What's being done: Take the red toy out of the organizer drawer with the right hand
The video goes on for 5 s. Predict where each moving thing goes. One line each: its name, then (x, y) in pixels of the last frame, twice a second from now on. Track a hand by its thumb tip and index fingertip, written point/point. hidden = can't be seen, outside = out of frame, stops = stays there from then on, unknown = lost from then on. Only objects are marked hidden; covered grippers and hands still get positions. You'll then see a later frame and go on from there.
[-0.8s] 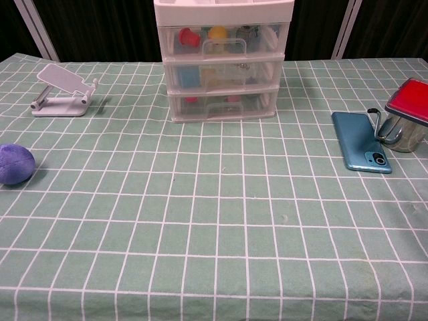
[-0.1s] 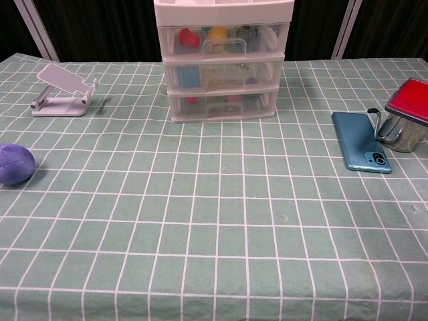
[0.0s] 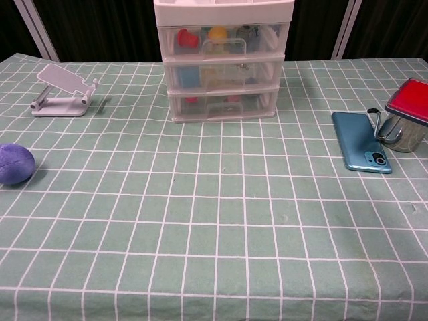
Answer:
red cup-shaped toy: (187, 39) (187, 39) (187, 39) (185, 38) (178, 40) (172, 50) (174, 51) (173, 51) (173, 58) (176, 80) (175, 85)
clear plastic drawer: (223, 35) (223, 35) (223, 35) (220, 35) (212, 37) (210, 44) (210, 46) (210, 47) (212, 52) (219, 68) (219, 69)
white drawer organizer: (223, 54) (223, 54) (223, 54) (220, 54) (213, 55) (210, 57) stops
black and silver robot hand: outside outside (229, 76)/(224, 51) (210, 71)/(204, 51) (202, 70)/(192, 53) (210, 93)/(197, 66) (246, 73)/(223, 26) (254, 68)/(228, 32) (260, 75)/(232, 54) (279, 85)/(247, 66) (266, 22)/(250, 11)

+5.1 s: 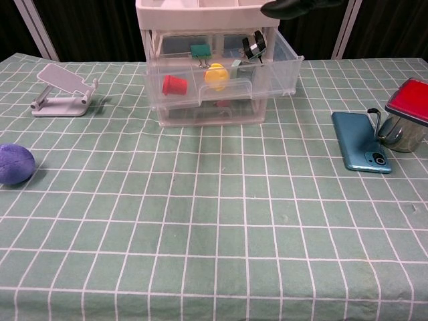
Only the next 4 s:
red cup-shaped toy: (175, 86) (175, 86) (175, 85) (173, 86) (168, 80) (167, 62) (232, 87) (242, 173) (241, 195)
black and silver robot hand: (263, 9)/(251, 0) (195, 57)/(180, 30) (177, 76)/(165, 51) (175, 89)/(164, 68) (172, 91)/(167, 71) (173, 74)/(167, 54) (237, 99)/(227, 75) (248, 182)/(236, 162) (290, 156)/(255, 101)

